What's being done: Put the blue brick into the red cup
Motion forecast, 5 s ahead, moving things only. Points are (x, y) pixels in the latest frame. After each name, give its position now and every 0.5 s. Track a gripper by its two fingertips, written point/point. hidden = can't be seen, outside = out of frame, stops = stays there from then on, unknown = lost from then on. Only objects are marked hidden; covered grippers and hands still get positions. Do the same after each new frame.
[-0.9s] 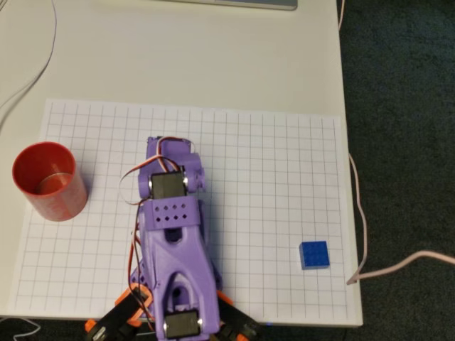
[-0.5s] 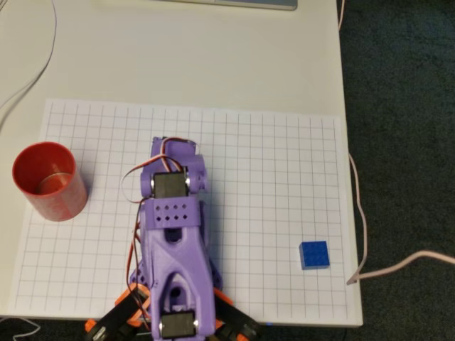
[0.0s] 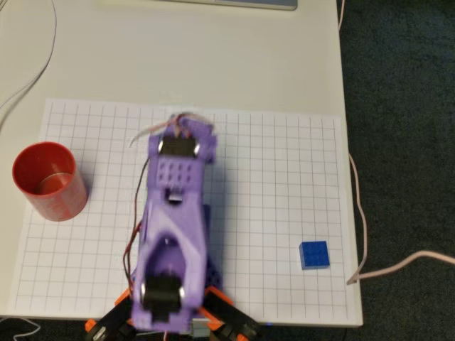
blue brick: (314, 255) (314, 255) (314, 255) (314, 255) (315, 255) (315, 255) (326, 234) (342, 198) hidden hidden hidden
gripper: (186, 149)/(186, 149) (273, 114)/(273, 114) (325, 191)/(325, 191) (303, 241)/(303, 241) (307, 242)/(319, 243) (301, 252)/(337, 256) (303, 251)/(322, 253) (330, 221)/(350, 217) (295, 82)/(309, 65) (111, 59)/(113, 36) (30, 154)/(21, 130)

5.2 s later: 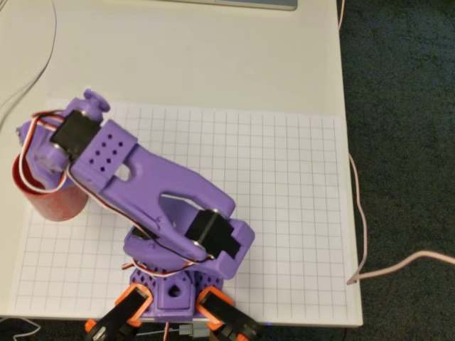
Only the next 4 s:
gripper: (42, 171)/(33, 148) (40, 182)/(29, 160) (44, 181)/(10, 113) (46, 173)/(45, 170) (184, 56)/(184, 55) (181, 87)/(181, 87) (179, 150)/(179, 150) stops

